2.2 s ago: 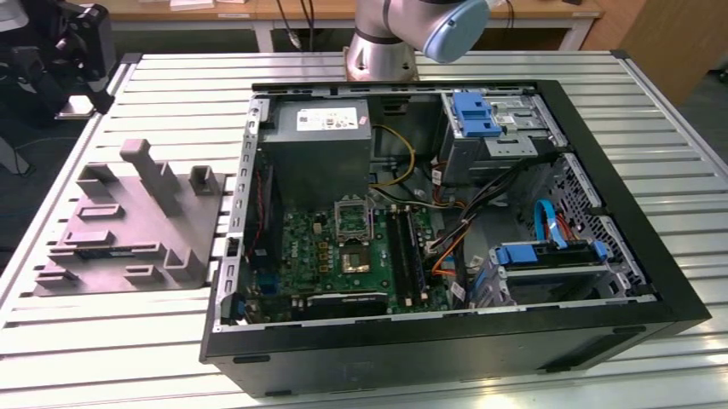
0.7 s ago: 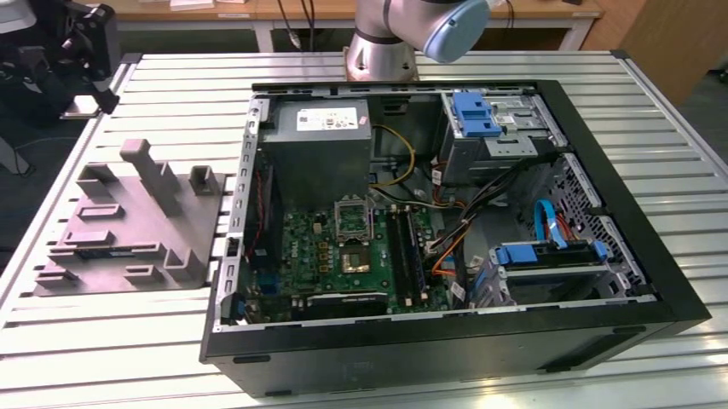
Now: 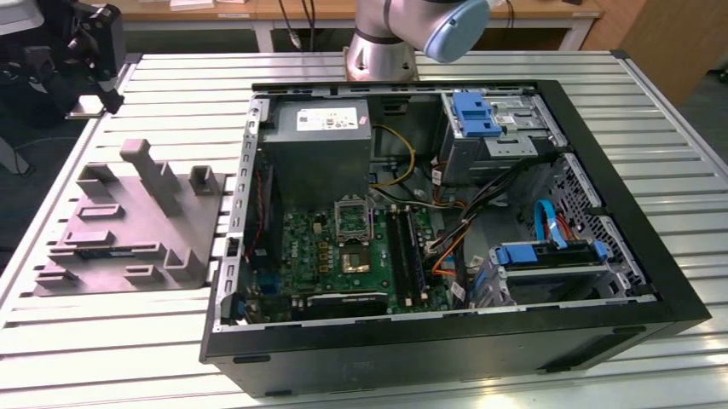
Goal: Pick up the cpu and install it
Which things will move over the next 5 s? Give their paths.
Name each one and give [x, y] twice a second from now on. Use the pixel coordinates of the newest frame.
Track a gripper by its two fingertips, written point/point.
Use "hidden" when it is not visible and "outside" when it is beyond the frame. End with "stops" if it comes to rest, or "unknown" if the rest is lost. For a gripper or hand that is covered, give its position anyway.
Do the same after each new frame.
square silver CPU: [86, 107] [90, 107] [93, 107] [96, 107] [97, 106] [99, 106] [101, 106] [103, 106] [106, 106] stops
gripper: [117, 115]/[81, 116] [120, 115]/[84, 116] [123, 115]/[87, 116] [126, 115]/[90, 116] [128, 115]/[92, 116] [129, 115]/[93, 116] [130, 115]/[94, 116] [132, 114]/[95, 116] [135, 114]/[98, 116] stops

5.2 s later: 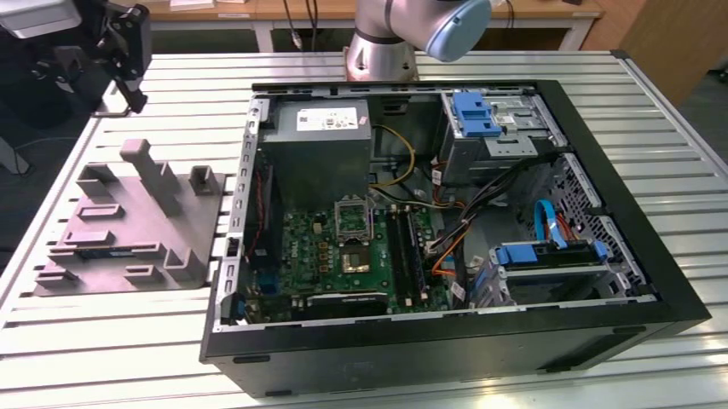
square silver CPU: [111, 106] [114, 106] [117, 106] [120, 106] [124, 106] [128, 106] [129, 106] [131, 106] [133, 106] [136, 105] [139, 105]
gripper: [141, 114]/[104, 115] [143, 114]/[107, 115] [145, 114]/[109, 115] [148, 114]/[112, 115] [153, 113]/[117, 115] [157, 113]/[121, 115] [159, 113]/[123, 115] [161, 113]/[125, 114] [162, 113]/[126, 114] [165, 113]/[129, 114] [168, 113]/[132, 114]

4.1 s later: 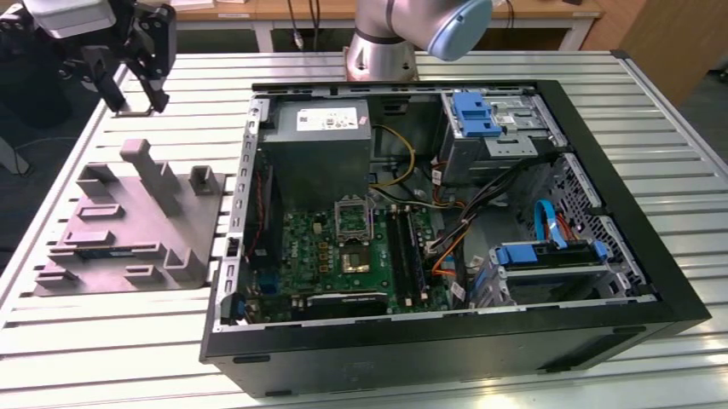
square silver CPU: [133, 106] [136, 105] [139, 105] [142, 105] [146, 105] [151, 105] [158, 105] [164, 105] [168, 105] stops
gripper: [162, 113]/[126, 114] [166, 113]/[130, 114] [169, 113]/[133, 114] [171, 113]/[135, 114] [174, 113]/[138, 114] [177, 112]/[141, 114] [183, 112]/[147, 113] [192, 112]/[157, 113] [196, 112]/[160, 113] stops

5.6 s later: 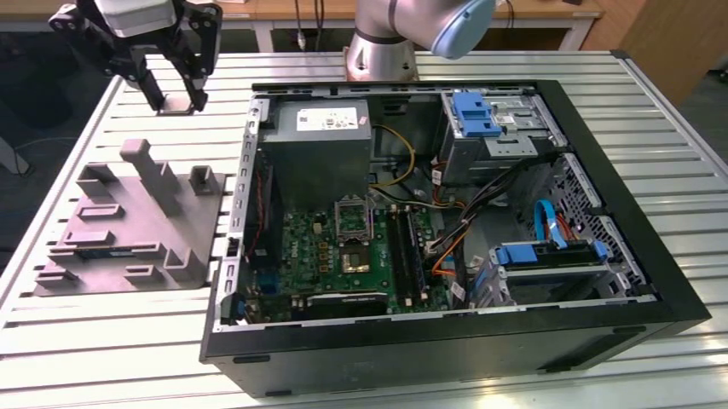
square silver CPU: [175, 105] [178, 105] [180, 105] [184, 105] [186, 104] [189, 103] [192, 103] [196, 103] [199, 103] [201, 103] [206, 103]
gripper: [201, 111]/[166, 113] [204, 111]/[168, 112] [207, 111]/[171, 112] [209, 111]/[173, 112] [212, 111]/[176, 112] [214, 111]/[178, 112] [216, 111]/[180, 112] [220, 110]/[185, 112] [224, 110]/[189, 112] stops

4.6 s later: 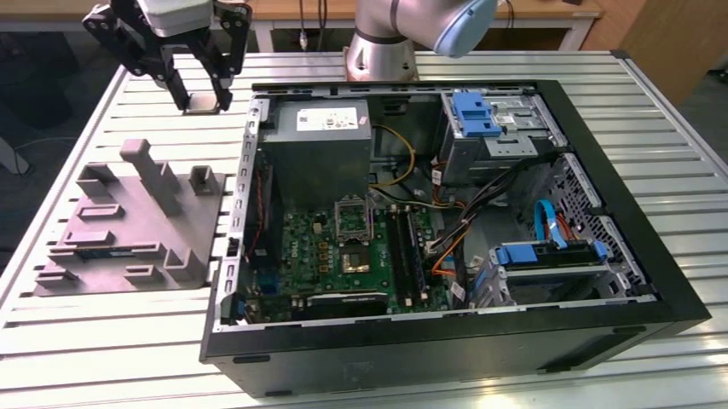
square silver CPU: [201, 103] [207, 103] [212, 103] [218, 103] [223, 102] [233, 102] [248, 102] [265, 101] [281, 100] [295, 100] [309, 100]
gripper: [226, 110]/[191, 111] [228, 110]/[193, 111] [232, 110]/[197, 111] [239, 110]/[204, 111] [247, 109]/[212, 110] [257, 109]/[222, 110] [271, 108]/[236, 109] [288, 108]/[253, 109] [304, 107]/[269, 108] [316, 106]/[282, 108] [328, 106]/[294, 107]

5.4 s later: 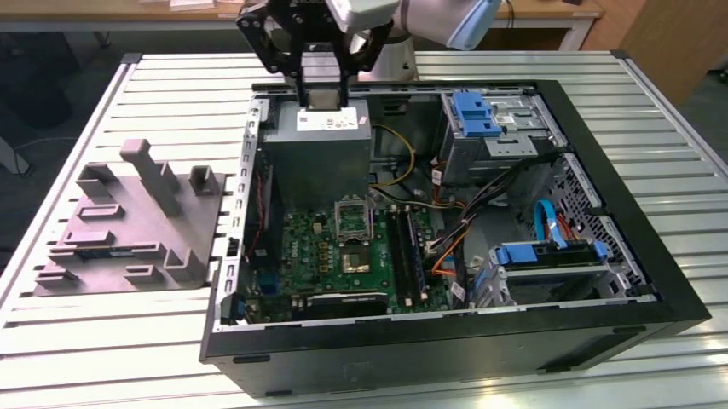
square silver CPU: [323, 100] [338, 99] [349, 99] [352, 101] [356, 102] [360, 103] [364, 105] [364, 109] [363, 112] [363, 116] [363, 120]
gripper: [341, 105]/[306, 106] [358, 105]/[323, 106] [373, 104]/[338, 105] [381, 104]/[347, 106] [383, 109]/[349, 110] [384, 109]/[349, 110] [384, 109]/[349, 111] [384, 111]/[349, 112] [384, 113]/[349, 114] [383, 118]/[349, 119] [383, 126]/[349, 127]

